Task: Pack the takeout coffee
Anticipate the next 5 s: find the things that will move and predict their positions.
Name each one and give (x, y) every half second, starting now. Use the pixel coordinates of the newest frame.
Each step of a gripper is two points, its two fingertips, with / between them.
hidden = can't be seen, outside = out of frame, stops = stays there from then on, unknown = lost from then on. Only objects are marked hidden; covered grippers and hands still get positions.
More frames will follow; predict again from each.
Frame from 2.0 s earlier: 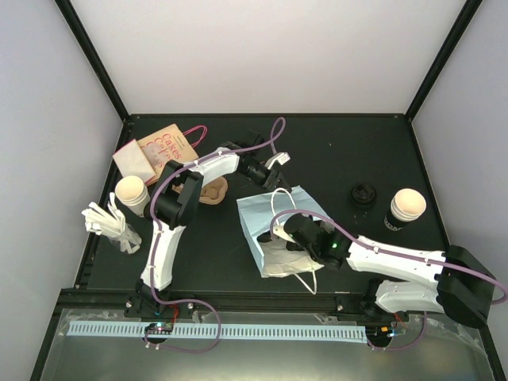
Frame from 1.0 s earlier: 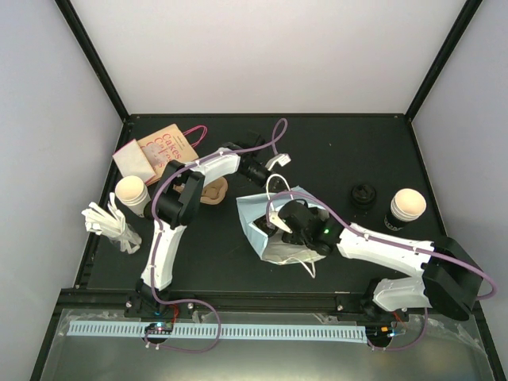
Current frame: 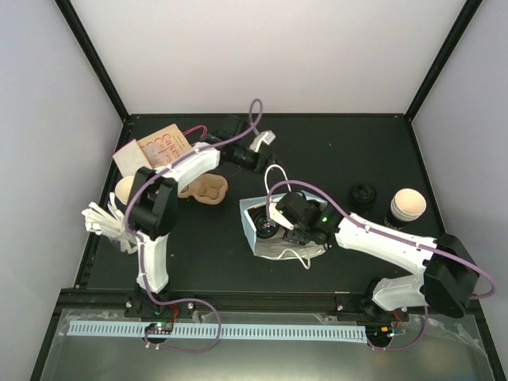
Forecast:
light blue paper bag: (283, 225) (283, 225) (283, 225) (284, 225) (284, 224) (285, 223) (282, 220) (279, 216) (280, 205) (282, 188) (282, 170)
coffee cup with black lid: (266, 223) (266, 223) (266, 223) (266, 223) (266, 223) (266, 222) (265, 222) (265, 222) (267, 212) (271, 196) (273, 181)
left gripper: (279, 164)/(274, 173) (262, 155)/(258, 165) (267, 175)/(261, 188) (265, 200)/(256, 214) (266, 207)/(259, 216) (262, 204)/(256, 211) (259, 194)/(254, 200) (257, 183)/(253, 188) (258, 173)/(254, 177) (261, 160)/(258, 165) (263, 148)/(260, 153)
right gripper: (278, 225)/(285, 208) (278, 225)/(285, 208) (278, 225)/(285, 208) (278, 225)/(285, 208) (278, 225)/(285, 208) (279, 224)/(286, 207) (278, 223)/(286, 207) (277, 221)/(286, 208) (281, 203)/(284, 188) (297, 189)/(296, 172) (320, 189)/(321, 171)

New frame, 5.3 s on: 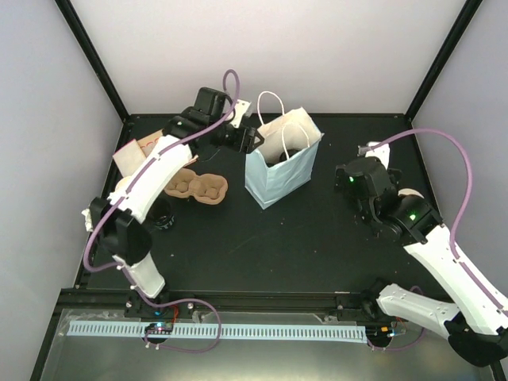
left gripper: (264, 139)/(261, 144) (218, 162)/(216, 174) (185, 180)/(182, 195) (169, 190)/(165, 204) (154, 200)/(148, 212) (145, 207)/(137, 216) (138, 212)/(128, 219) (131, 212)/(123, 216) (123, 211)/(118, 213) (125, 203)/(122, 206) (131, 193)/(128, 197)
right gripper: (335, 189)/(337, 170) (323, 203)/(325, 184) (315, 214)/(317, 195) (314, 219)/(317, 201) (314, 224)/(317, 207) stops

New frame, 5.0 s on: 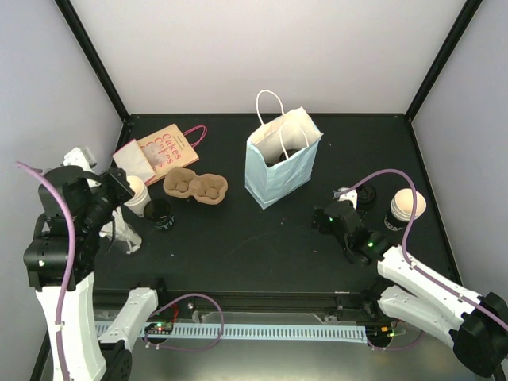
white wrapped straw: (118, 213) (163, 173) (208, 134) (229, 116) (239, 111) (249, 110) hidden hidden hidden hidden hidden
left gripper: (131, 193)/(129, 196) (158, 158)/(156, 162) (184, 123)/(183, 127) (205, 102)/(202, 108) (217, 97)/(215, 102) (235, 99)/(233, 105) (256, 118)/(255, 128) (212, 151)/(211, 164) (179, 183)/(176, 195) (160, 196)/(153, 208) (142, 203)/(132, 212)

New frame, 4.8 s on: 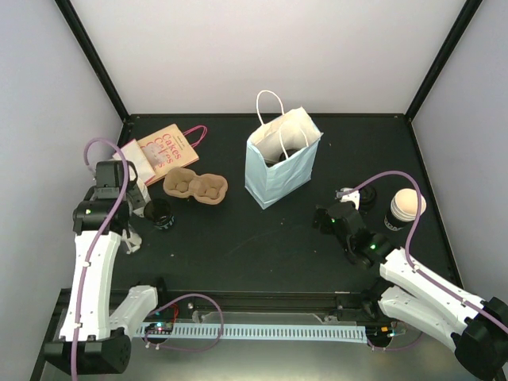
white wrapped straw: hidden hidden hidden hidden hidden (118, 221) (113, 216) (125, 201) (137, 186) (165, 163) (206, 133)
white wrapped straw: hidden hidden hidden hidden (118, 229) (120, 228) (122, 272) (126, 273) (131, 273) stops
left gripper: (146, 202)/(137, 211) (133, 206)/(122, 215) (129, 210)/(118, 217) (125, 213)/(118, 217) (122, 211)/(118, 214) (120, 203)/(116, 206) (113, 199)/(109, 202) (120, 186)/(117, 189) (128, 173)/(125, 176) (151, 151)/(149, 155) (187, 121)/(186, 125)

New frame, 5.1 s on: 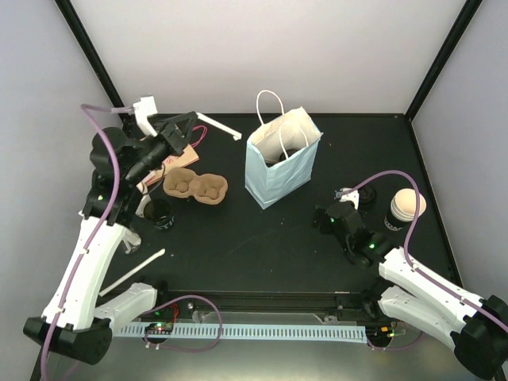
white wrapped straw: (217, 125) (233, 108) (252, 115) (258, 122) (265, 129) (262, 133) hidden hidden hidden hidden hidden
left gripper: (197, 113)/(195, 117) (213, 98)/(213, 102) (233, 101)/(231, 106) (244, 107)/(242, 112) (260, 115)/(258, 121) (259, 131)/(255, 140) (239, 169)/(234, 183) (225, 187)/(219, 206) (205, 177)/(203, 197) (191, 171)/(191, 191) (188, 174)/(188, 194)
right gripper: (314, 225)/(317, 207) (314, 225)/(317, 207) (314, 225)/(317, 207) (314, 225)/(317, 207) (314, 225)/(317, 207) (314, 225)/(317, 207) (314, 225)/(317, 206) (317, 221)/(319, 200) (326, 211)/(328, 190) (336, 202)/(339, 182) (341, 198)/(345, 178)

